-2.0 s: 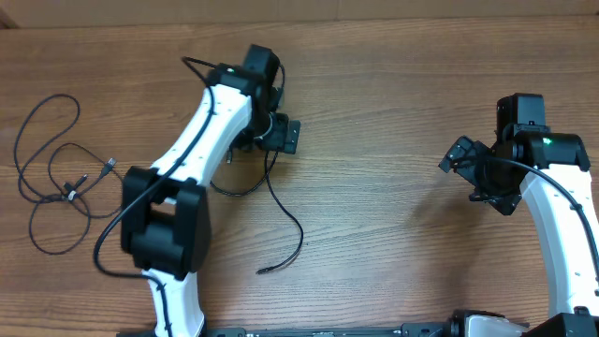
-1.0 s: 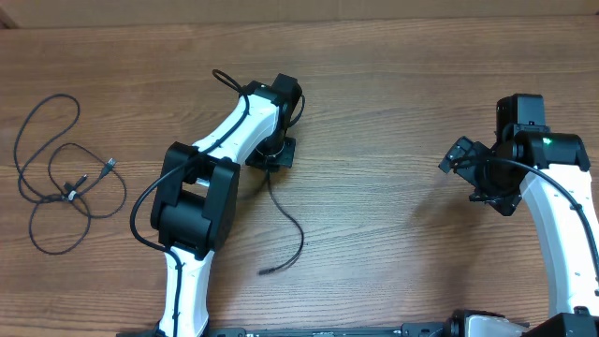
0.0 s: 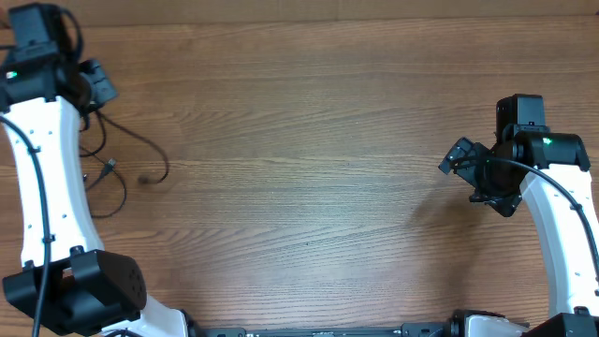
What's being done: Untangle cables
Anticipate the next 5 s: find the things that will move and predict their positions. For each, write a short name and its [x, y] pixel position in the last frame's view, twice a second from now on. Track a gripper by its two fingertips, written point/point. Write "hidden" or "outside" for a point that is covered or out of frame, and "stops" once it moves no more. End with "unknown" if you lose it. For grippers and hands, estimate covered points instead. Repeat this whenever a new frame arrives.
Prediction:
black USB cable: [101, 137] [81, 148] [100, 152] [106, 153] stops
robot's left gripper: [90, 99]/[90, 99] [49, 113]/[50, 113] [30, 125]/[67, 104] [130, 96]/[174, 86] [165, 167]/[217, 161] [153, 182]/[208, 177] [130, 200]/[192, 198] [145, 223]/[201, 216] stops
robot's right gripper: [445, 169]/[486, 198] [445, 169]/[486, 199] [445, 169]/[486, 198] [424, 141]/[463, 163] [399, 174]/[443, 183] [410, 180]/[457, 187] [446, 185]/[501, 189] [445, 191]/[500, 196] [447, 191]/[502, 197] [452, 167]/[508, 172] [454, 163]/[510, 161]

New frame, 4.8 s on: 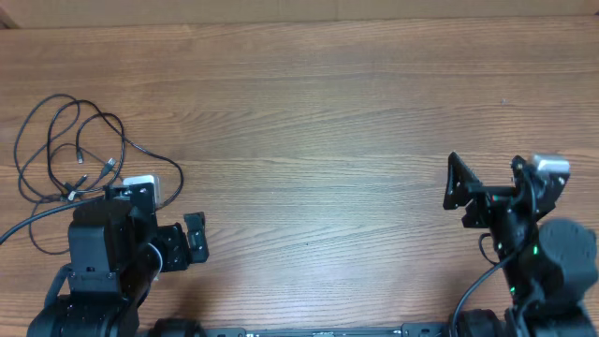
robot's left gripper: [145, 224]/[202, 217] [145, 224]/[202, 217] [146, 224]/[202, 217] [145, 224]/[202, 217] [145, 224]/[202, 217] [145, 224]/[202, 217] [141, 213]/[198, 206] [152, 191]/[204, 188] [149, 184]/[203, 185] [166, 198]/[215, 199] [166, 198]/[215, 199]
robot's right gripper: [455, 157]/[511, 159] [451, 177]/[505, 172] [434, 182]/[483, 178] [424, 189]/[470, 187] stops

